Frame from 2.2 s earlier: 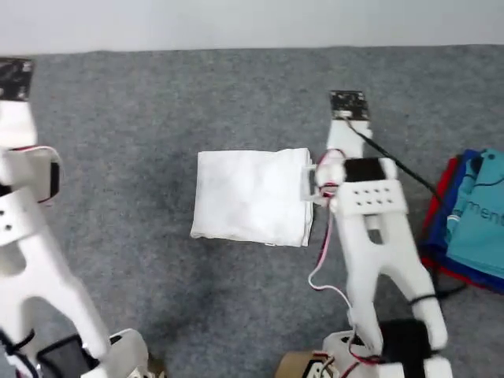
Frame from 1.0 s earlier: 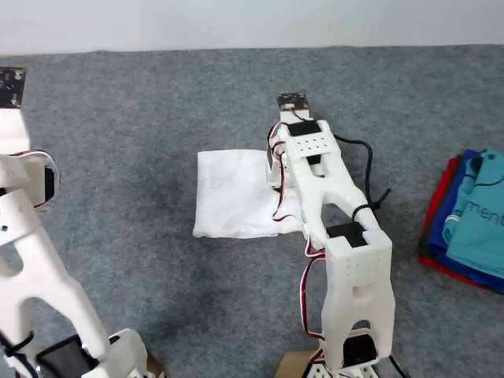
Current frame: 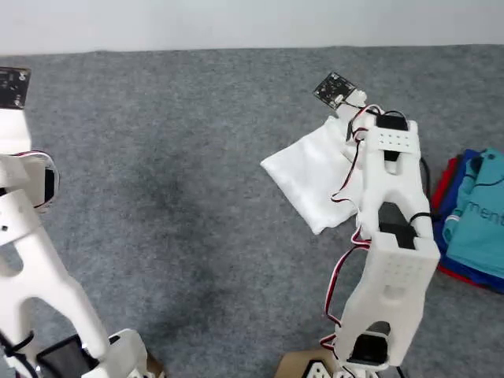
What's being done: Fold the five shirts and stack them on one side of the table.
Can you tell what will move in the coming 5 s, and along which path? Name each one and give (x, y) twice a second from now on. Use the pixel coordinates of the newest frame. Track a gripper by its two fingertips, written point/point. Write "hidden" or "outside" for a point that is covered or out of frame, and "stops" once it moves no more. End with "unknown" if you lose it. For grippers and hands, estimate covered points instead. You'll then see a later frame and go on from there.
folded white shirt: (332, 172) (333, 171) (333, 171) (333, 169) (355, 166) (393, 161) (430, 156) (467, 163) (490, 184) (499, 206) (502, 224)
right gripper: (359, 155)/(367, 149) (375, 151)/(385, 151) (346, 156)/(357, 160) (322, 161)/(342, 176) (342, 164)/(364, 181) (384, 166)/(401, 177) (426, 167)/(437, 172) (468, 177)/(478, 180) outside outside outside

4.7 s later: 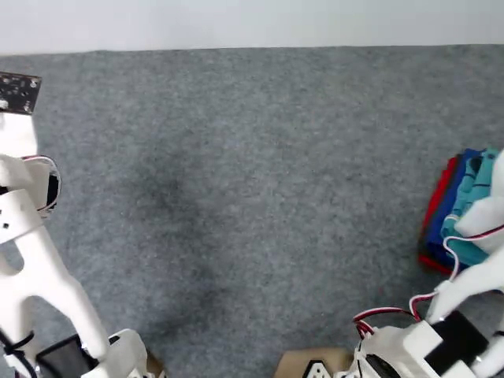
folded white shirt: (502, 214) (502, 227) (502, 226) stops
left gripper: (46, 194)/(35, 194) (47, 195)/(36, 195) (47, 195)/(36, 195) (47, 196)/(36, 196) (65, 209)/(54, 210) (115, 226)/(104, 226) (145, 235)/(136, 233) (151, 248)/(142, 246) (153, 258)/(144, 257) (139, 263)/(130, 262) (131, 264)/(123, 264)
right gripper: outside outside outside (488, 204)/(500, 213) (451, 197)/(468, 203) (383, 203)/(404, 206) (356, 219)/(373, 223) (343, 240)/(358, 241) (334, 252)/(347, 252) (332, 252)/(346, 251) (339, 249)/(352, 249)

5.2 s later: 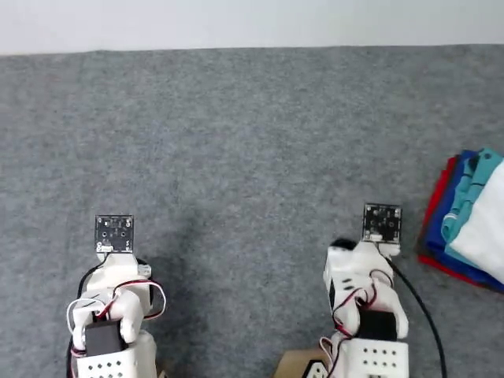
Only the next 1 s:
right gripper: (344, 247)/(356, 248) (347, 264)/(360, 266) (350, 281)/(363, 283)

